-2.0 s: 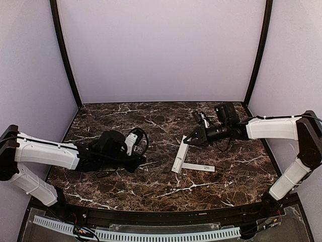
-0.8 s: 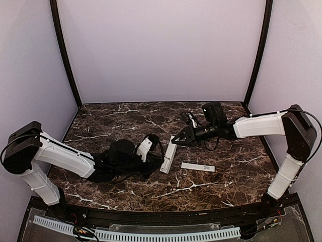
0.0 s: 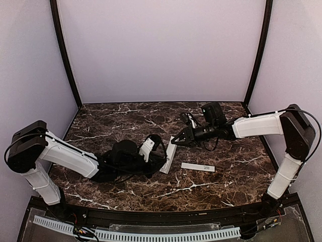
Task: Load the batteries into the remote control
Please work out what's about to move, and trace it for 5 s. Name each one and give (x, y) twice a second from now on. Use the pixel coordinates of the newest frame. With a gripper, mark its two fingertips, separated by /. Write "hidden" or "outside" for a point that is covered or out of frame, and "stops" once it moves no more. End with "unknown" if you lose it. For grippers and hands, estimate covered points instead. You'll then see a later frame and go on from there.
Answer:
white remote control: (169, 155) (168, 153) (169, 153) (169, 152) (170, 152) (170, 152) (170, 152) (169, 153) (167, 158) (165, 165) (164, 169)
small battery: (167, 160) (166, 160) (166, 161) (166, 161) (166, 161) (166, 162) (166, 162) (164, 163) (163, 169) (162, 175) (161, 179)
left gripper: (167, 161)/(165, 159) (167, 161)/(165, 159) (166, 161)/(165, 159) (166, 162)/(164, 160) (165, 162)/(164, 160) (165, 163)/(163, 161) (165, 164)/(160, 161) (160, 163)/(151, 159) (158, 167)/(152, 164) (158, 173)/(154, 170) (159, 176)/(157, 173)
right gripper: (171, 143)/(172, 140) (171, 142)/(172, 139) (171, 142)/(172, 139) (171, 141)/(172, 138) (172, 140)/(173, 137) (172, 140)/(173, 137) (172, 140)/(173, 137) (171, 141)/(172, 138) (168, 147)/(169, 144) (165, 153)/(166, 150) (164, 157)/(164, 154)

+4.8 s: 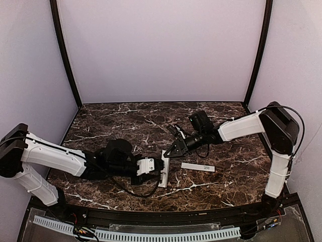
left gripper: (157, 176)/(155, 173) (162, 177)/(160, 174) (164, 177)/(162, 175) (164, 178)/(162, 176) (165, 178)/(163, 176) (166, 178)/(164, 176) (166, 178)/(164, 176) (165, 177)/(163, 175) (159, 176)/(157, 174) (162, 178)/(160, 175) (165, 179)/(163, 176)

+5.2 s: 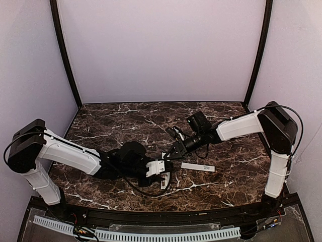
left gripper: (165, 179)/(163, 176) (165, 179)/(163, 177) (165, 179)/(163, 177) (165, 182)/(163, 179) (163, 181)/(161, 178) (155, 180)/(153, 178) (163, 180)/(160, 178) (165, 179)/(163, 177) (165, 180)/(163, 177) (165, 179)/(163, 177) (162, 178)/(160, 176)

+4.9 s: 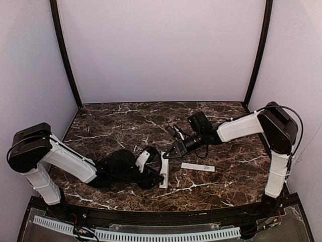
left gripper: (165, 178)/(163, 176) (156, 175)/(153, 173) (159, 177)/(157, 175) (162, 178)/(160, 176) (163, 179)/(161, 177) (163, 180)/(161, 178) (164, 181)/(162, 178) (164, 183)/(162, 180) (163, 180)/(161, 177) (155, 171)/(152, 169) (158, 172)/(156, 170)

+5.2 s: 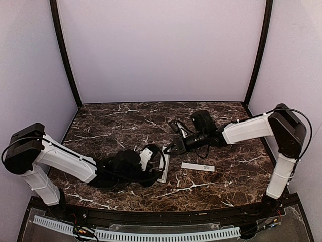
left gripper: (163, 173)/(161, 171) (165, 172)/(163, 170) (163, 172)/(161, 170) (161, 172)/(159, 170) (161, 172)/(159, 170) (162, 174)/(160, 172) (161, 174)/(159, 172) (152, 169)/(150, 167) (149, 167)/(147, 165) stops

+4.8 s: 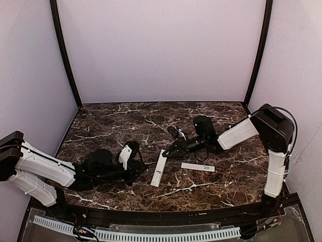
left gripper: (148, 166)/(146, 164) (149, 169)/(147, 166) (149, 171)/(147, 169) (149, 171)/(147, 169) (151, 174)/(149, 172) (155, 184)/(152, 181) (157, 185)/(155, 182) (158, 186)/(156, 183) (159, 186)/(157, 183) (159, 187)/(157, 184) (153, 165)/(151, 163)

